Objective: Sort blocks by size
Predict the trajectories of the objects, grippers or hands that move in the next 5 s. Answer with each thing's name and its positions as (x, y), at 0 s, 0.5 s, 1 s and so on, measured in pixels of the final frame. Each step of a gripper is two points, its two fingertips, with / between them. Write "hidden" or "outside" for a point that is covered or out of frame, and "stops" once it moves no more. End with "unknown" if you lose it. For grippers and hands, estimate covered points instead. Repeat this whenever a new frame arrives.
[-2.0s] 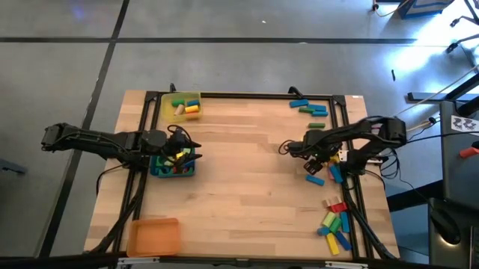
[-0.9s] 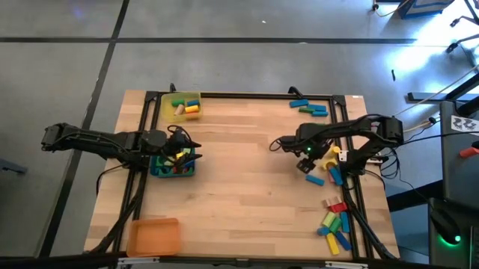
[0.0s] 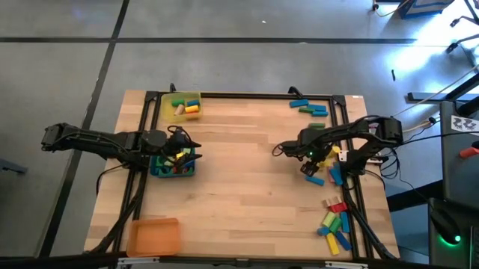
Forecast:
yellow arch block: (323, 162) (317, 162) (318, 161) (318, 160) hidden (254, 149) (218, 146) (195, 157) (179, 170) (180, 168) (186, 165)
robot's left gripper: (202, 147)/(202, 156) (202, 147)/(202, 156) (201, 147)/(202, 156) (201, 147)/(202, 156) (201, 147)/(202, 156) (202, 144)/(203, 153) (200, 139)/(201, 148) stops
robot's right gripper: (318, 167)/(325, 157) (313, 164)/(320, 153) (316, 169)/(323, 159) (318, 167)/(321, 162) (301, 157)/(304, 153) (254, 149)/(257, 144) (218, 148)/(220, 142) (190, 163)/(191, 157) (180, 171)/(181, 164) (182, 170)/(183, 162) (200, 175)/(201, 163)

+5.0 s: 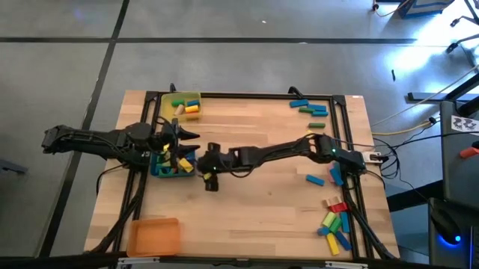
blue rectangular block: (315, 180) (315, 180) (315, 180) hidden hidden hidden hidden hidden (299, 176) (269, 166) (253, 165)
robot's left gripper: (200, 137)/(201, 146) (200, 138)/(201, 147) (200, 138)/(201, 148) (200, 138)/(201, 148) (200, 138)/(201, 147) (200, 138)/(201, 148) (200, 138)/(201, 148) (200, 138)/(201, 148) (201, 139)/(202, 149) (214, 149)/(214, 158) (226, 155)/(225, 165)
robot's right gripper: (200, 175)/(201, 163) (233, 185)/(234, 174) (267, 177)/(271, 166) (304, 177)/(310, 168) (316, 182)/(321, 173) (317, 183)/(322, 174) (314, 185)/(319, 176) (315, 185)/(318, 178) (301, 183)/(302, 179) (268, 171)/(270, 167) (251, 170)/(252, 165)

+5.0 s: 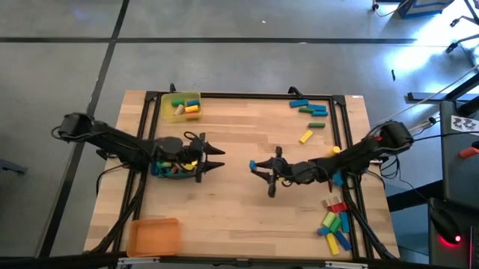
blue rectangular block: (253, 165) (239, 169) (233, 170) (231, 170) (229, 170) (225, 170) (205, 187) (179, 214) (163, 231) (154, 234) (152, 231)
robot's left gripper: (226, 155)/(225, 165) (229, 159)/(228, 169) (236, 163)/(234, 176) (233, 163)/(232, 176) (234, 165)/(232, 177) (233, 169)/(232, 174) (210, 187)/(208, 192) (182, 216)/(180, 221) (166, 233)/(165, 238) (154, 231)/(154, 236) (150, 225)/(150, 232)
robot's right gripper: (251, 170)/(252, 165) (237, 172)/(238, 167) (232, 175)/(233, 169) (231, 173)/(232, 167) (226, 175)/(227, 169) (225, 178)/(227, 167) (235, 188)/(235, 174) (235, 190)/(236, 177) (235, 195)/(236, 182) stops

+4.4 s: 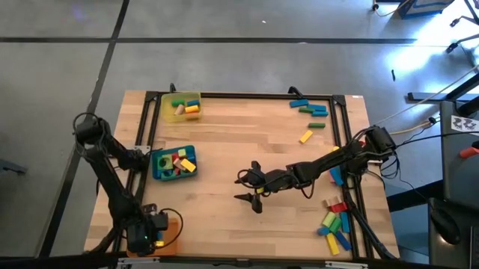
robot's left gripper: (158, 234)/(157, 239) (150, 226)/(150, 232) (151, 226)/(150, 237) (184, 203)/(183, 213) (209, 187)/(208, 197) (216, 164)/(217, 173) stops
robot's right gripper: (234, 196)/(235, 183) (234, 196)/(235, 183) (234, 196)/(235, 183) (234, 195)/(235, 182) (257, 160)/(264, 150) (293, 138)/(305, 134) (300, 139)/(312, 140) (301, 135)/(313, 137) (301, 130)/(312, 133) (300, 134)/(311, 136) (299, 137)/(304, 137)

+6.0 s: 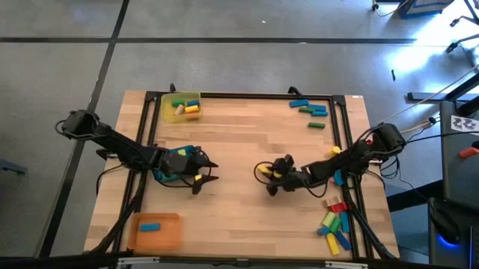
yellow rectangular block: (266, 170) (246, 181) (241, 188) (240, 185) (239, 184) (238, 184) (235, 186) (235, 187) (234, 187) (222, 182) (192, 197)
robot's left gripper: (218, 168)/(219, 178) (231, 176)/(230, 189) (237, 182)/(234, 195) (235, 174)/(234, 188) (236, 180)/(234, 193) (237, 181)/(235, 192) (235, 185)/(234, 189) (234, 183)/(232, 193) (234, 185)/(233, 190) (222, 181)/(221, 185) (195, 196)/(194, 201)
robot's right gripper: (263, 173)/(265, 169) (246, 185)/(247, 180) (240, 190)/(240, 185) (238, 190)/(239, 184) (237, 188)/(238, 182) (236, 188)/(237, 183) (232, 190)/(233, 185) (232, 190)/(233, 185) (232, 190)/(233, 184) (234, 194)/(236, 180) (238, 193)/(241, 179)

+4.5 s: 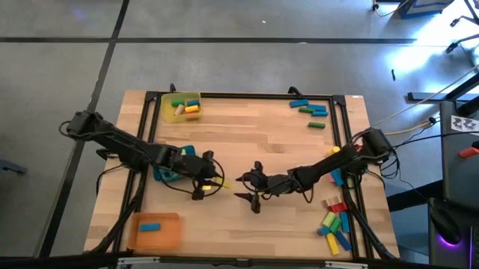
yellow rectangular block: (222, 182) (192, 197) (166, 219) hidden hidden hidden hidden hidden hidden (156, 241) (156, 241)
robot's left gripper: (222, 181)/(221, 185) (195, 196)/(194, 201) (170, 218)/(168, 223) (153, 232)/(153, 237) (148, 229)/(148, 235) (148, 220)/(148, 226) (151, 219)/(151, 226) (158, 217)/(157, 227) (187, 197)/(184, 208) (208, 183)/(206, 193) (212, 170)/(210, 180)
robot's right gripper: (234, 194)/(236, 180) (238, 193)/(241, 179) (239, 190)/(242, 177) (239, 190)/(242, 177) (240, 190)/(243, 177) (240, 190)/(243, 177) (240, 190)/(243, 177) (240, 190)/(243, 177) (241, 191)/(244, 178) (260, 160)/(266, 149) (290, 138)/(298, 129)

